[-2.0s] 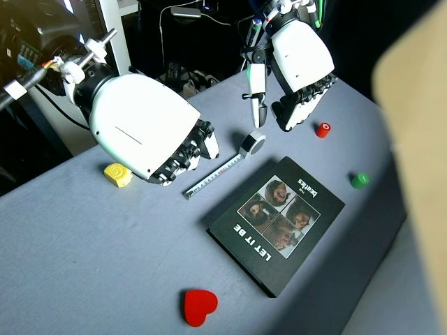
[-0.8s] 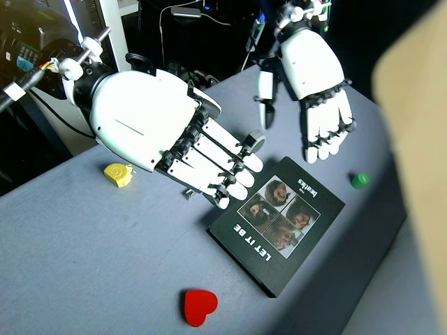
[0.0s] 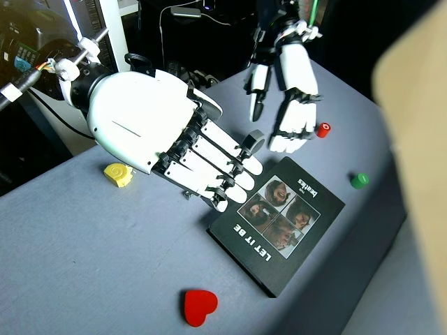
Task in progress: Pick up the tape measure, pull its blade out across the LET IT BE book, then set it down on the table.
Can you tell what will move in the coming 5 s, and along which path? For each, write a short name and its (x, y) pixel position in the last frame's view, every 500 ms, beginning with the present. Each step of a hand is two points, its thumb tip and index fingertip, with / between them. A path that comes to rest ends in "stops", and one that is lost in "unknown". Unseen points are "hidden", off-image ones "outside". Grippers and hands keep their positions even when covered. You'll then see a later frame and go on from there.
grey tape measure: (251, 144) (251, 144) (251, 144) (251, 144) (250, 144) (249, 144) (245, 140) (245, 140) (288, 140) (315, 141) (323, 140)
left robot hand: (219, 117)/(260, 171) (220, 117)/(260, 171) (220, 117)/(260, 171) (220, 117)/(261, 171) (220, 116)/(261, 171) (219, 116)/(261, 172) (219, 116)/(260, 171) (220, 114)/(262, 168) (252, 117)/(297, 154) (281, 144)/(319, 173) (292, 174)/(325, 195)
right robot hand: (254, 120)/(272, 148) (249, 124)/(263, 148) (247, 126)/(260, 150) (247, 129)/(258, 152) (250, 133)/(261, 154) (250, 134)/(261, 155) (245, 132)/(254, 152) (242, 133)/(253, 150) (280, 133)/(291, 158) (306, 134)/(319, 159) (314, 135)/(328, 158)

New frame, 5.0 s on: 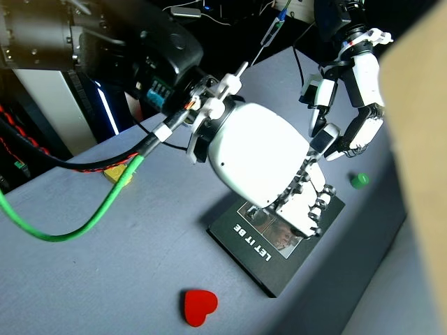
left robot hand: (292, 174)/(325, 195) (282, 186)/(311, 196) (276, 193)/(302, 199) (275, 198)/(298, 201) (275, 199)/(294, 203) (276, 199)/(290, 205) (273, 202)/(284, 208) (267, 208)/(277, 214) (258, 218)/(268, 225) (250, 232)/(259, 239) (242, 246)/(251, 253)

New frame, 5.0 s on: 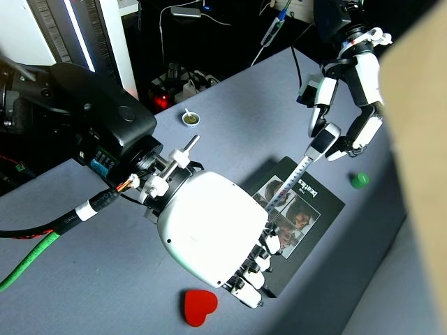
grey tape measure: (323, 141) (323, 141) (323, 141) (323, 142) (324, 142) (324, 142) (323, 142) (323, 142) (324, 142) (335, 143) (330, 149)
left robot hand: (242, 246)/(251, 253) (239, 250)/(249, 257) (232, 271)/(242, 278) (224, 295)/(234, 303) (218, 314)/(228, 321) (213, 324)/(224, 332) (207, 316)/(220, 330) (212, 285)/(240, 331) (250, 228)/(302, 334) (247, 181)/(292, 294) (240, 175)/(276, 274)
right robot hand: (312, 135)/(328, 158) (312, 135)/(328, 158) (312, 136)/(328, 158) (311, 136)/(329, 159) (311, 136)/(329, 159) (311, 136)/(329, 159) (310, 136)/(328, 159) (311, 136)/(328, 158) (314, 135)/(329, 158) (323, 136)/(341, 157) (321, 142)/(335, 163)

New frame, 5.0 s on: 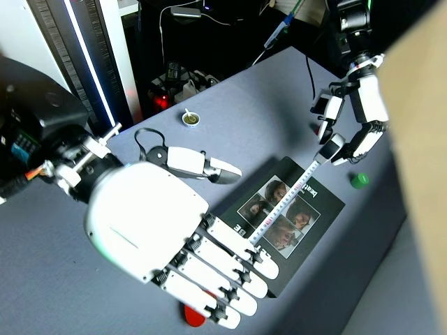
grey tape measure: (330, 149) (331, 151) (330, 151) (327, 151) (325, 149) (319, 140) (306, 135) (290, 131) (276, 128) (275, 131) (277, 142)
left robot hand: (240, 175)/(276, 274) (221, 148)/(260, 229) (213, 136)/(253, 210) (213, 135)/(253, 208) (212, 134)/(253, 207) (211, 133)/(252, 205) (208, 131)/(249, 200) (203, 128)/(246, 192) (199, 127)/(242, 187) (197, 128)/(240, 187) (195, 130)/(236, 187)
right robot hand: (321, 142)/(335, 163) (322, 145)/(335, 165) (321, 145)/(333, 165) (319, 145)/(331, 164) (317, 143)/(329, 162) (310, 133)/(323, 155) (299, 128)/(311, 148) (283, 125)/(294, 144) (270, 122)/(280, 139) (268, 121)/(281, 141) (273, 121)/(301, 152)

